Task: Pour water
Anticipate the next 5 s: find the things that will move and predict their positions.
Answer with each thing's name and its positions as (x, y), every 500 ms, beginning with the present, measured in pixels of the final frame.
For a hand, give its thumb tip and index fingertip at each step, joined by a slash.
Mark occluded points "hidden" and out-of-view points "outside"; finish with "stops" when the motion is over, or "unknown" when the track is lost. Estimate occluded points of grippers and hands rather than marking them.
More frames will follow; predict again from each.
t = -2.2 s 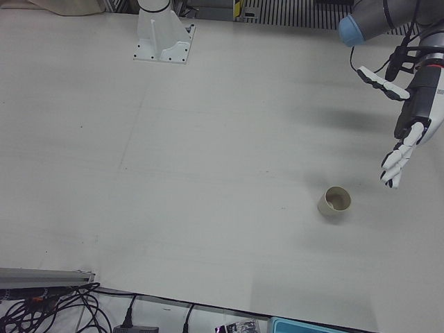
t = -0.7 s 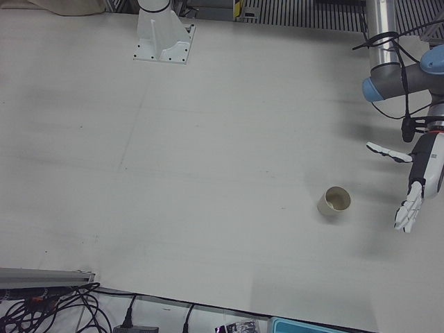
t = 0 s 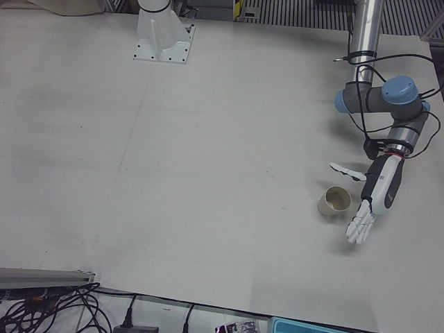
white five-fingered robot hand: (331, 164)/(348, 234) (328, 169)/(345, 237) (325, 170)/(340, 237) (323, 172)/(335, 236) (320, 173)/(331, 233) (320, 177)/(329, 221) (318, 181)/(327, 212) (315, 185)/(324, 212) (312, 188)/(320, 211) stops

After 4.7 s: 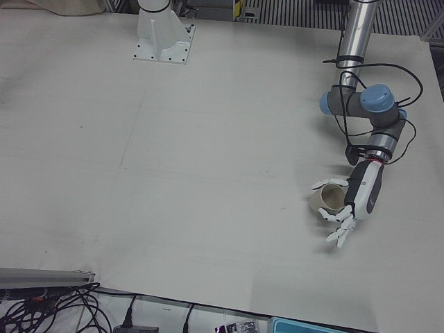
beige cup: (327, 198) (329, 197) (330, 196) (326, 193) (281, 183) (236, 172) (187, 158) (124, 132) (78, 115) (68, 120) (58, 125)
white five-fingered robot hand: (313, 188)/(320, 210) (315, 187)/(321, 208) (316, 186)/(322, 206) (313, 183)/(318, 203) (270, 173)/(271, 193) (227, 163)/(224, 182) (180, 150)/(172, 168) (119, 127)/(107, 143) (75, 113)/(60, 128) (65, 118)/(49, 133) (55, 122)/(38, 138)

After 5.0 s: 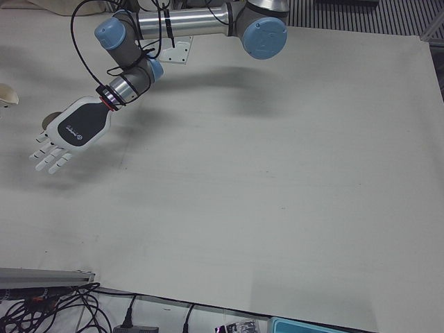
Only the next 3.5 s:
beige cup: (57, 126) (73, 134) (88, 142) (110, 152) (181, 169) (222, 176) (248, 179) (272, 178)
white five-fingered robot hand: (54, 123)/(37, 139) (69, 129)/(54, 148) (84, 135)/(70, 158) (105, 143)/(93, 168) (174, 159)/(166, 183) (214, 167)/(209, 189) (239, 169)/(236, 191) (261, 169)/(260, 190)

